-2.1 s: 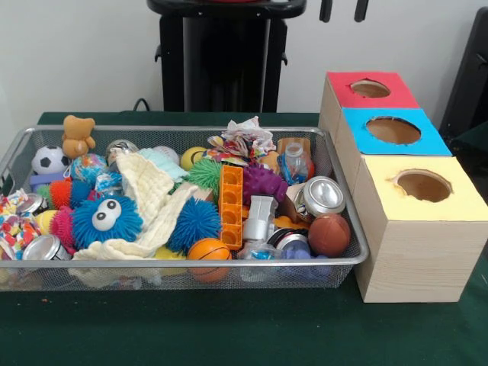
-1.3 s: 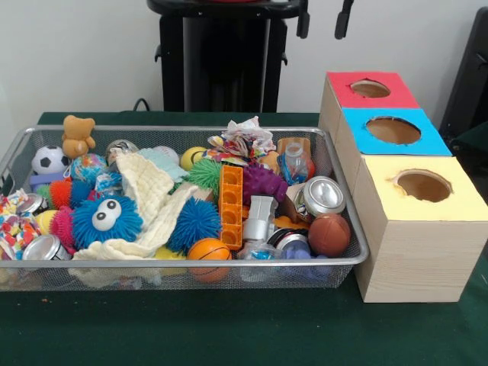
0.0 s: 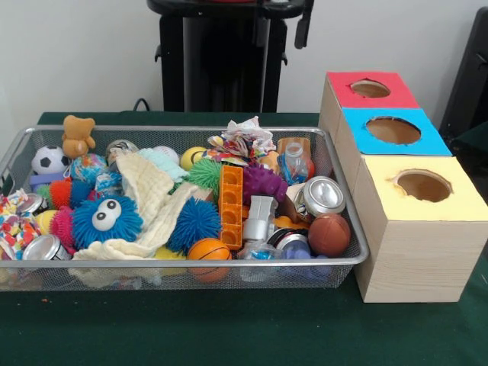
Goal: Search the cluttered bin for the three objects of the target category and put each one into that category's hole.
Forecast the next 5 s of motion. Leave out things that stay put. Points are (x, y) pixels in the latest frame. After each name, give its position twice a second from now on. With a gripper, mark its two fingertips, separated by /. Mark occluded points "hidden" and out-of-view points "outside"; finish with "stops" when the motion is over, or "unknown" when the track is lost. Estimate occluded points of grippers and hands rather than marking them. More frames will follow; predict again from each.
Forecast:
gripper: (293, 47)/(263, 46) (245, 51)/(214, 48) (186, 54)/(155, 51) (139, 63)/(109, 60) (139, 92)/(111, 92) (144, 105)/(117, 107) (136, 109)/(109, 111) (132, 112)/(104, 115) (114, 115)/(85, 117) (93, 123)/(64, 125) (86, 130)/(58, 133)

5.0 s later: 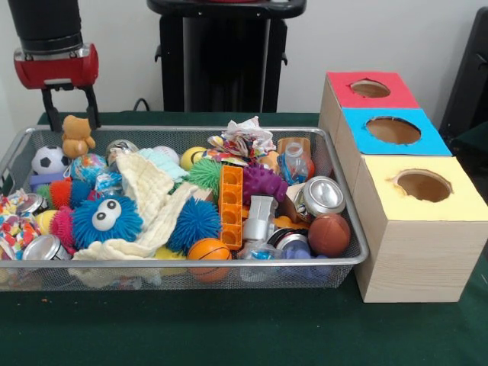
gripper: (86, 130)/(58, 133) (80, 133)/(52, 135) (76, 136)/(49, 139) (80, 138)/(53, 141) (86, 137)/(60, 140) (101, 137)/(76, 141) (106, 140)/(81, 144) (100, 138)/(75, 142) (100, 139)/(75, 143) (97, 139)/(72, 142) (96, 139)/(71, 143)

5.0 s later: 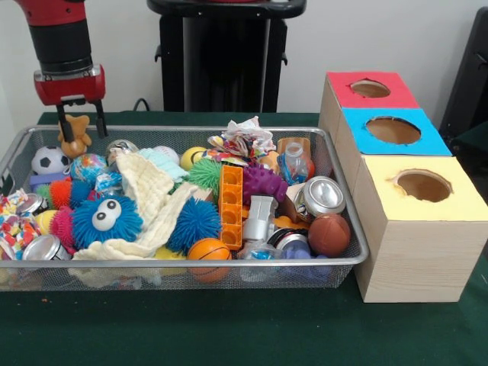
gripper: (96, 139)/(71, 143) (97, 140)/(72, 143) (96, 141)/(71, 145) (96, 143)/(71, 146) (94, 142)/(69, 145) (89, 138)/(64, 141) (85, 141)/(59, 144) (76, 150)/(50, 153) (77, 150)/(51, 153) (68, 145)/(43, 148) (75, 142)/(50, 145)

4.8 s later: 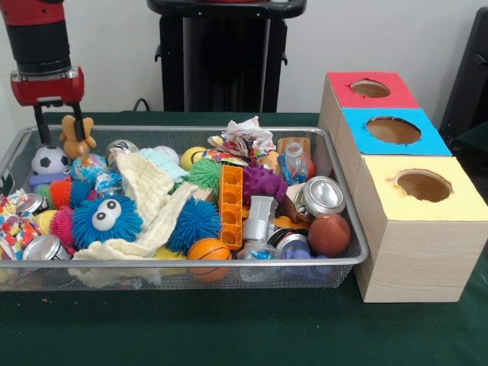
tan toy bear: (77, 137) (77, 137) (79, 139) (83, 138) (87, 136) (87, 134) (86, 134) (85, 134) (101, 137) (125, 130) (144, 117)
gripper: (73, 142)/(48, 145) (73, 145)/(48, 148) (80, 151)/(54, 153) (88, 153)/(62, 156) (96, 149)/(71, 152) (96, 142)/(72, 145) (94, 142)/(73, 144) (85, 143)/(82, 144) (98, 145)/(96, 145) (125, 142)/(123, 142) (144, 125)/(142, 126)

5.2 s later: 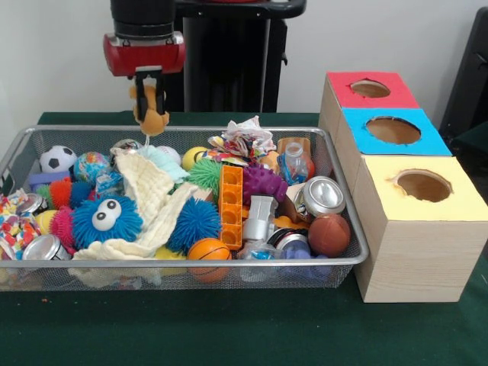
tan toy bear: (150, 111) (183, 101) (212, 93) (237, 78) (259, 60) (292, 50) (321, 50) (330, 62) (336, 65) (343, 68) (352, 68)
gripper: (150, 121)/(147, 121) (179, 111)/(176, 112) (212, 105)/(210, 105) (236, 89)/(234, 90) (257, 71)/(255, 71) (293, 57)/(291, 57) (323, 58)/(321, 58) (330, 72)/(328, 72) (336, 74)/(334, 74) (343, 74)/(341, 74) (349, 77)/(346, 77)

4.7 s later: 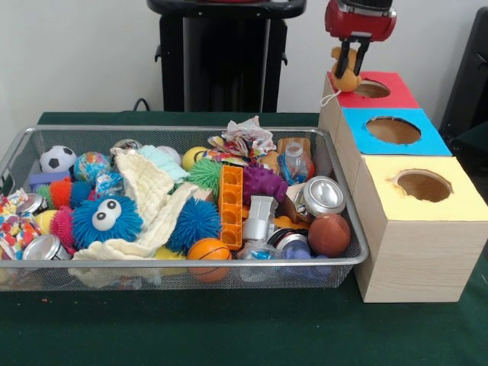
tan toy bear: (345, 70) (356, 67) (364, 68) (368, 68) (371, 69) (374, 69) (381, 68) (380, 67) (378, 65) (380, 64) (383, 60)
gripper: (346, 79)/(344, 78) (354, 76)/(352, 76) (363, 76)/(361, 75) (366, 77)/(364, 77) (368, 78)/(366, 78) (373, 77)/(371, 77) (381, 76)/(379, 75) (381, 75)/(379, 75) (375, 73)/(373, 73) (382, 72)/(379, 72) (381, 71)/(379, 71)

